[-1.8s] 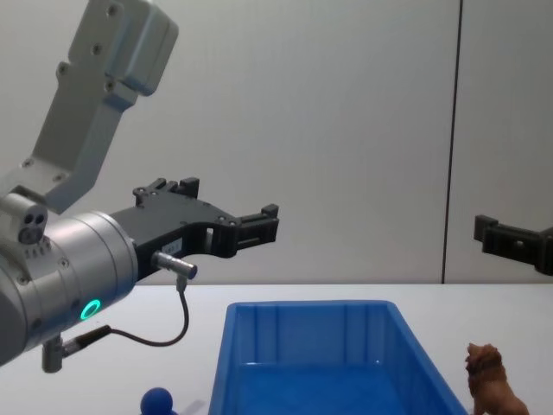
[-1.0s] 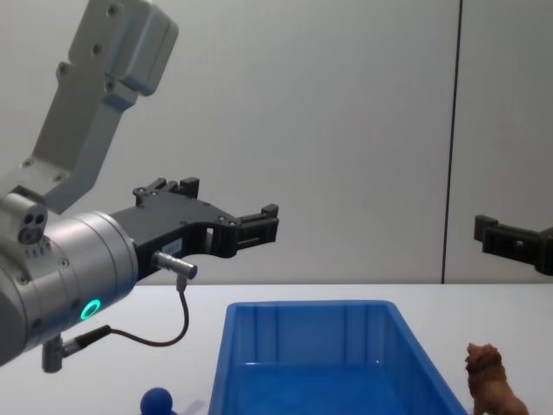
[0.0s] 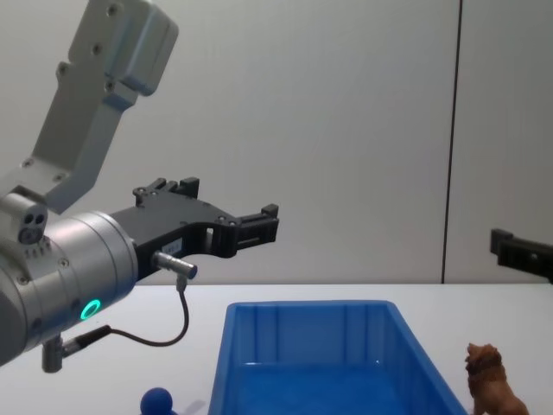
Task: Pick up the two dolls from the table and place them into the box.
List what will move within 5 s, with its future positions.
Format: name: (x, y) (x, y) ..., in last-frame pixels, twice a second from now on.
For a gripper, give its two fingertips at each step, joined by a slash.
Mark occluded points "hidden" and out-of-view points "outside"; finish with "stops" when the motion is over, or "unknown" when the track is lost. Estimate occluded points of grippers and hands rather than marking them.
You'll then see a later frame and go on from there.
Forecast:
pink toy pig: hidden hidden hidden hidden hidden (551, 372) (551, 339) (539, 306) (467, 281) (355, 356) (303, 412)
right gripper: (498, 240)/(551, 224) (518, 299)/(551, 281) (536, 355)/(551, 336) (543, 404)/(551, 385) outside outside outside (524, 331)/(551, 315) (455, 310)/(493, 296) (360, 301)/(414, 280) (326, 307)/(391, 281)

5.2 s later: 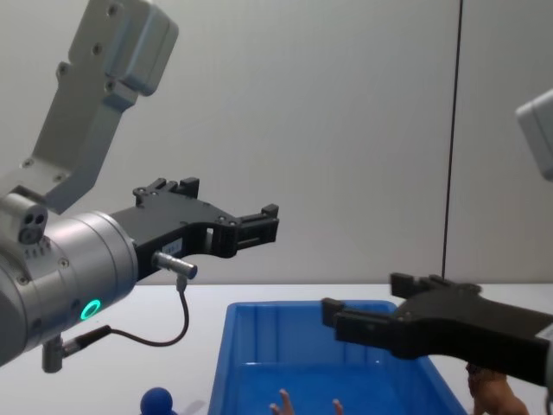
brown toy lion: (494, 387) (494, 387) (494, 387) (494, 387) (494, 387) (491, 386) (486, 320) (417, 267) (363, 376) (354, 405) (354, 405)
right gripper: (329, 310)/(398, 284) (403, 319)/(479, 295) (471, 340)/(547, 320) (491, 389)/(551, 370) (479, 413)/(542, 402) (493, 413)/(524, 403) (486, 343)/(521, 332) (420, 289)/(454, 279) (347, 287)/(394, 272) (344, 300)/(414, 281) (412, 303)/(487, 286)

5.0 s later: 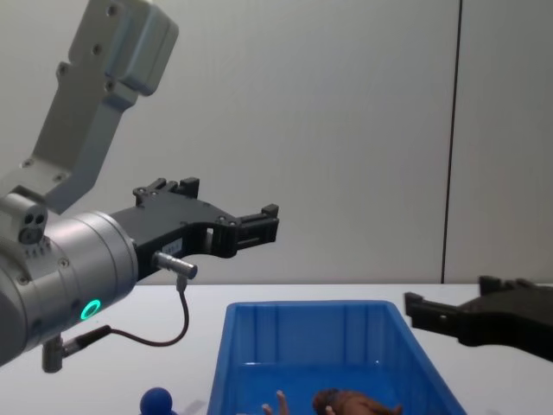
blue rubber duck: (157, 406) (157, 406) (157, 406) (157, 406) (157, 406) hidden (161, 408) (168, 398) (175, 330) (228, 332) (292, 354)
left gripper: (191, 185)/(270, 213) (186, 189)/(265, 218) (155, 224)/(234, 251) (125, 278)/(203, 303) (114, 322)/(191, 349) (122, 360)/(190, 386) (144, 382)/(182, 398) (156, 372)/(181, 382) (167, 301)/(186, 308) (205, 246)/(236, 253) (250, 197)/(297, 206)
right gripper: (412, 303)/(487, 286) (443, 303)/(521, 288) (453, 304)/(531, 288) stops

